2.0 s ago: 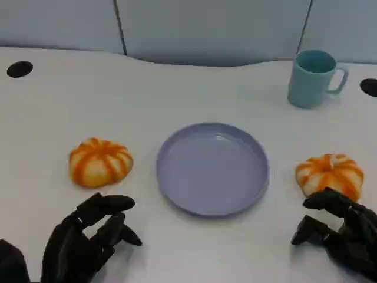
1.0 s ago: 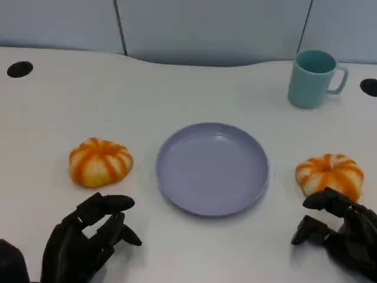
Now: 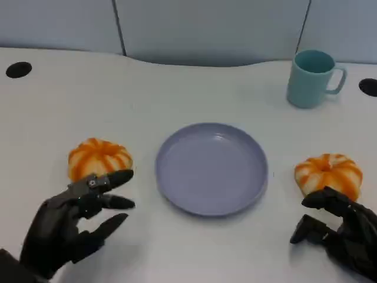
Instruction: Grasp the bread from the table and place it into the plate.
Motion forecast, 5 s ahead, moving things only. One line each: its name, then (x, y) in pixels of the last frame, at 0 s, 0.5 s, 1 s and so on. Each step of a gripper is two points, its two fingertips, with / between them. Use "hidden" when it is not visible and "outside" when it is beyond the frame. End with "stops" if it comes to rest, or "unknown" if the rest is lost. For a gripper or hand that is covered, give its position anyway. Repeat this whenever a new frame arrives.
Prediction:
orange striped bread bun: (101, 163) (101, 163) (101, 163) (101, 163) (101, 163) (101, 163) (101, 163) (103, 162) (104, 164) (113, 158) (135, 143)
left gripper: (127, 215)/(133, 173) (116, 202)/(126, 146) (104, 186)/(118, 116) (93, 183)/(110, 119) (88, 180)/(106, 134) (94, 180)/(112, 141) (97, 182)/(118, 147) (99, 181)/(118, 150) (103, 181)/(120, 153) (113, 175)/(128, 149) (132, 162)/(149, 135)
right gripper: (291, 242)/(302, 203) (289, 243)/(300, 204) (287, 244)/(298, 205) (287, 246)/(297, 207) (287, 248)/(298, 208) (290, 249)/(300, 210) (290, 253)/(301, 213) (297, 267)/(307, 226) (298, 265)/(308, 224) (298, 262)/(308, 221) (296, 258)/(306, 218)

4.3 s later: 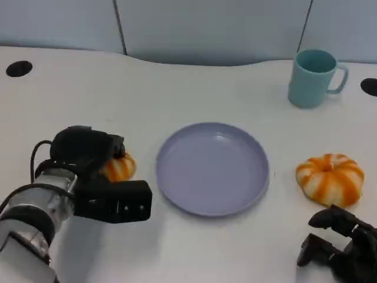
orange striped bread bun: (104, 165) (126, 149) (148, 133) (170, 118) (205, 140) (208, 155) (207, 166) (211, 172) stops
left gripper: (105, 180)/(120, 155) (124, 167)/(141, 141) (144, 154)/(161, 127) (164, 140)/(181, 113) (198, 162)/(217, 136) (201, 174)/(221, 150) (199, 177)/(233, 144) (194, 168)/(234, 119) (184, 148)/(200, 97) (160, 136)/(165, 91) (127, 161)/(139, 131)
right gripper: (299, 264)/(309, 223) (297, 260)/(307, 219) (295, 256)/(306, 216) (293, 252)/(304, 212) (293, 252)/(303, 212) (293, 254)/(303, 214) (292, 254)/(302, 213) (292, 254)/(302, 213) (290, 251)/(300, 211) stops

